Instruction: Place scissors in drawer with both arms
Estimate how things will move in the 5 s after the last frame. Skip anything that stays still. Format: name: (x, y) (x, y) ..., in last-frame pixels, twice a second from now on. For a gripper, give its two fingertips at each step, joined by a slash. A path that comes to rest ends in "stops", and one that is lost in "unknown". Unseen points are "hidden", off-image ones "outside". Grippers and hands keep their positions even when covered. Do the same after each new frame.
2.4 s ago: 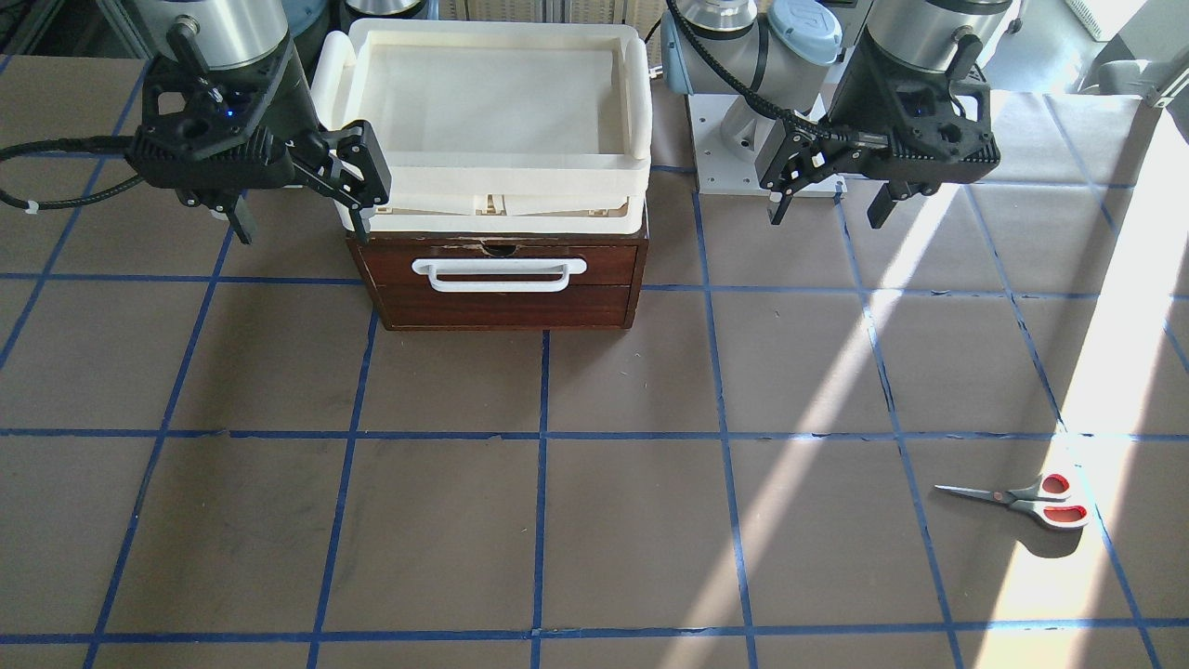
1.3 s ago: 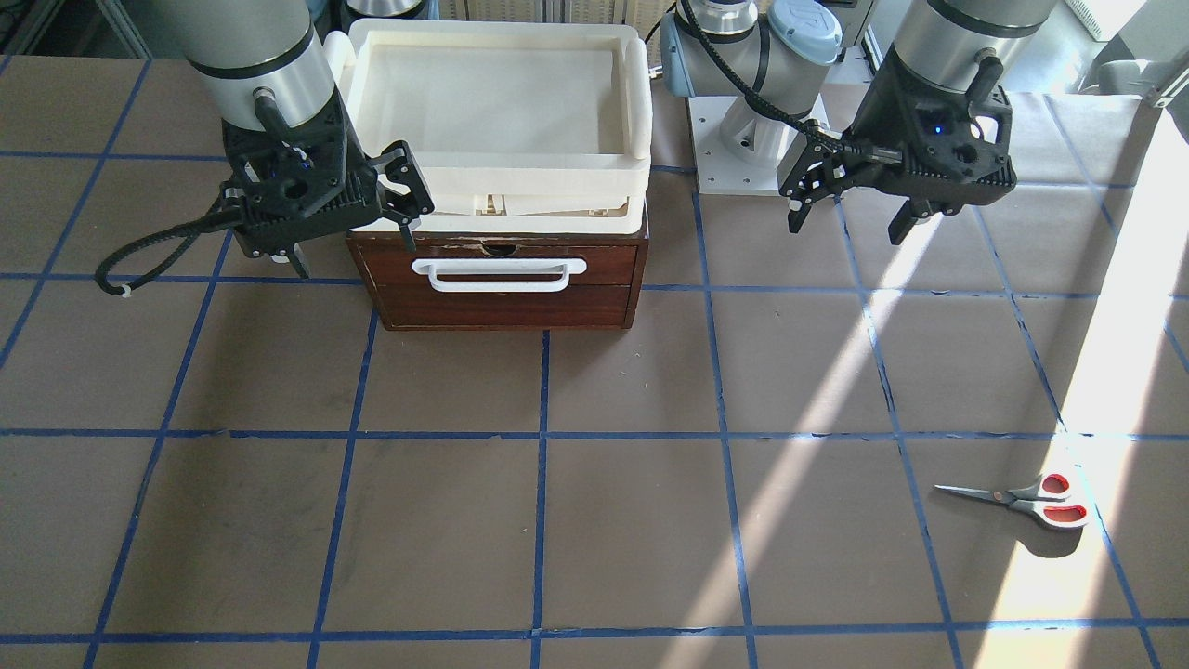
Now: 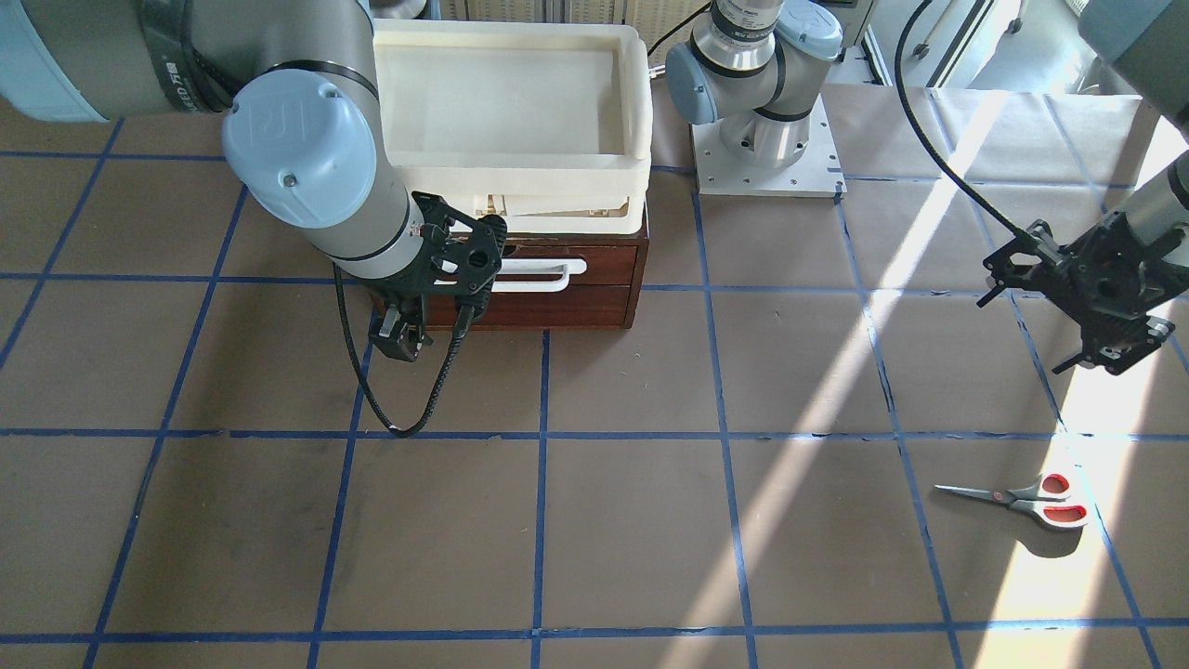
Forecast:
wooden drawer with white handle: (502, 234) (502, 234) (502, 234) (502, 234) (502, 234) (502, 234) (501, 248) (500, 263) (500, 279) (500, 304) (500, 320)
robot's left gripper: (1051, 366)/(983, 306) (1061, 423)/(1010, 356) (1065, 472)/(1029, 403) (1050, 505)/(1024, 438) (1028, 522)/(1009, 457) (1016, 523)/(999, 459) (1014, 521)/(1000, 461) (1014, 516)/(1005, 476) (1014, 508)/(1009, 485) (1019, 508)/(1014, 485) (1029, 508)/(1024, 484)
robot's right gripper: (449, 259)/(426, 336) (481, 264)/(484, 339) (492, 273)/(495, 345) (496, 269)/(497, 339) (498, 271)/(499, 337) (499, 283)/(500, 343) (494, 291)/(495, 348) (498, 315)/(499, 372) (497, 357)/(498, 415) (498, 394)/(497, 452) (496, 406)/(495, 466)

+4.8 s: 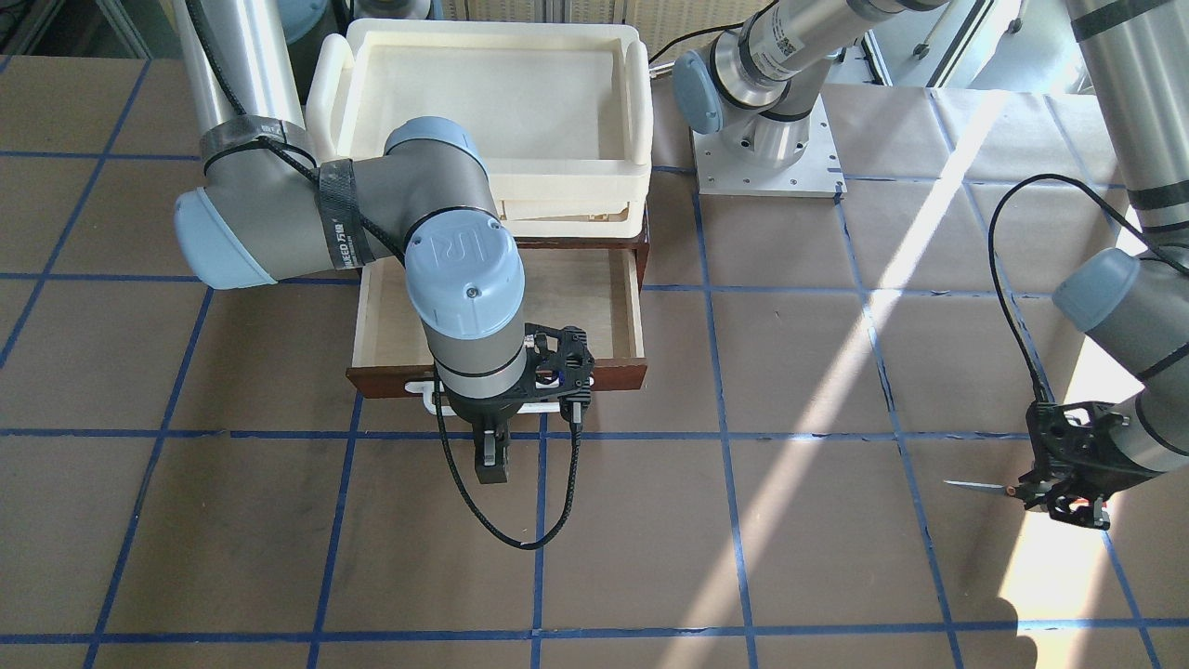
red-handled scissors: (1037, 492) (1020, 487) (979, 471) (884, 434) (789, 397) (691, 359) (594, 323) (576, 306) (562, 297) (557, 302) (557, 310)
robot's left gripper: (1027, 507)/(1021, 484) (1017, 506)/(1012, 481) (973, 490)/(969, 464) (906, 459)/(903, 432) (806, 423)/(803, 396) (672, 376)/(669, 350) (581, 339)/(580, 315) (560, 315)/(559, 291) (551, 312)/(551, 289) stops
robot's right gripper: (496, 404)/(496, 463) (498, 411)/(496, 472) (496, 408)/(488, 482) (476, 371)/(438, 442) (414, 266)/(333, 316) (407, 207)/(306, 227) (414, 179)/(316, 191) (395, 186)/(296, 194) (383, 186)/(282, 188) stops

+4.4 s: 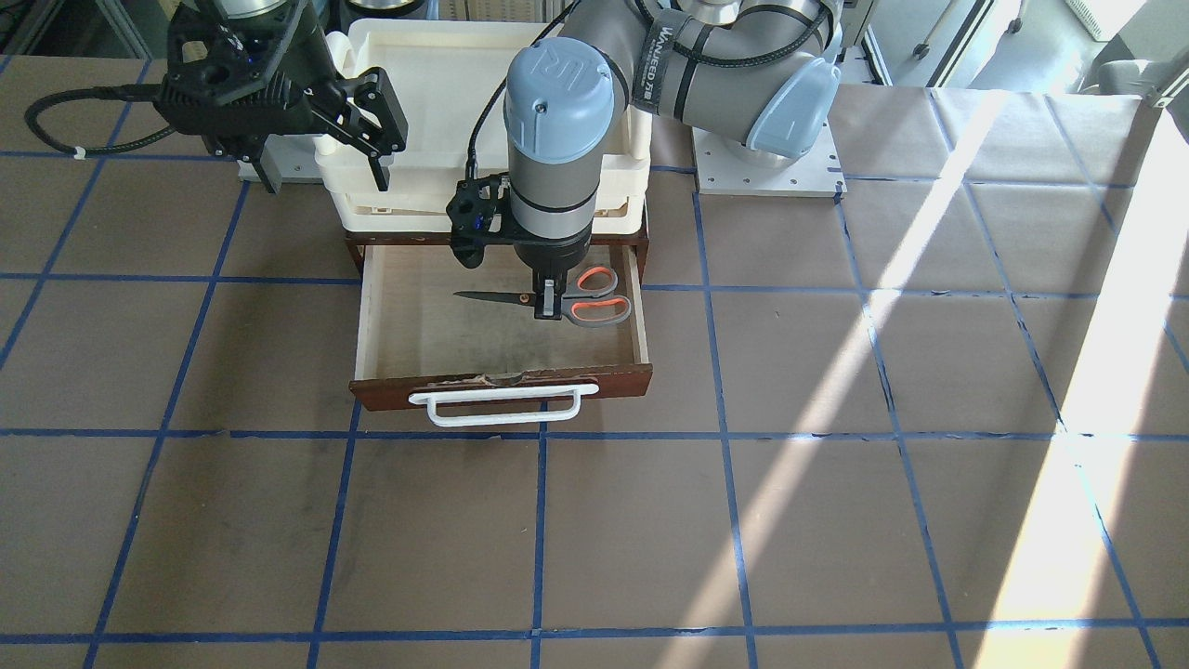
red-handled scissors: (557, 299) (557, 308) (556, 316) stops
robot's left gripper: (546, 313)/(547, 290) (545, 316)/(547, 293) (543, 320)/(545, 288) (540, 323)/(540, 268) (571, 304)/(541, 251) (678, 290)/(601, 242) (816, 291)/(720, 270) (888, 292)/(796, 282) (887, 267)/(797, 260) (886, 269)/(797, 269) (871, 264)/(781, 265)

